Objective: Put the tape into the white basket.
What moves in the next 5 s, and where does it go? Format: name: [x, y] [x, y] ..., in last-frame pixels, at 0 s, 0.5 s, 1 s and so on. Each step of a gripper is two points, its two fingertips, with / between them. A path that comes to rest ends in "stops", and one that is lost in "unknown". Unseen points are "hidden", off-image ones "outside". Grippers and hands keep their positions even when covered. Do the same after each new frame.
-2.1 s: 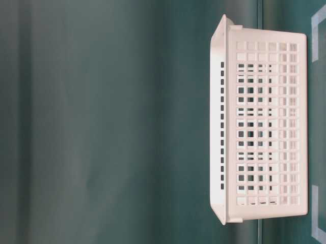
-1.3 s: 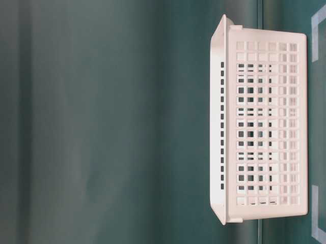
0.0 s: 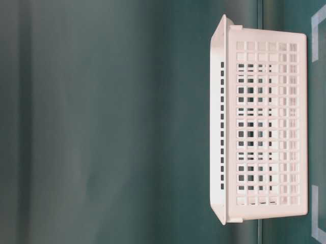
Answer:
robot's right gripper: outside outside outside outside/[208, 10] [238, 21]/[229, 29] [268, 45]/[253, 48] [297, 58]/[276, 57] [314, 66]/[290, 64] outside/[307, 62] outside/[319, 66] outside/[324, 71]

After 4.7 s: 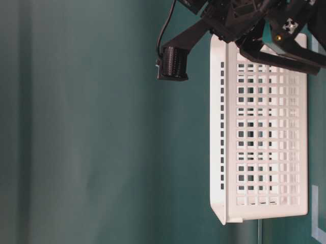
teal tape roll: hidden hidden hidden hidden hidden hidden [291, 91] [250, 91] [218, 96] [199, 97] [203, 98]
robot's right gripper: outside/[322, 67] outside/[325, 75] outside outside outside outside [302, 96]/[287, 89] [253, 97]/[244, 90] [224, 103]/[218, 96] [201, 103]/[198, 92] [206, 109]/[203, 95]

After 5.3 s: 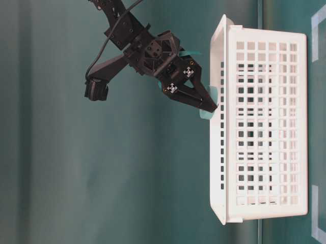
teal tape roll: [208, 103] [253, 102] [289, 101] stops
robot's right gripper: [211, 112]/[208, 98] [211, 116]/[206, 97] [201, 121]/[197, 103] [213, 108]/[206, 100] [246, 82]/[231, 86] [221, 28]/[211, 43] outside outside outside outside outside

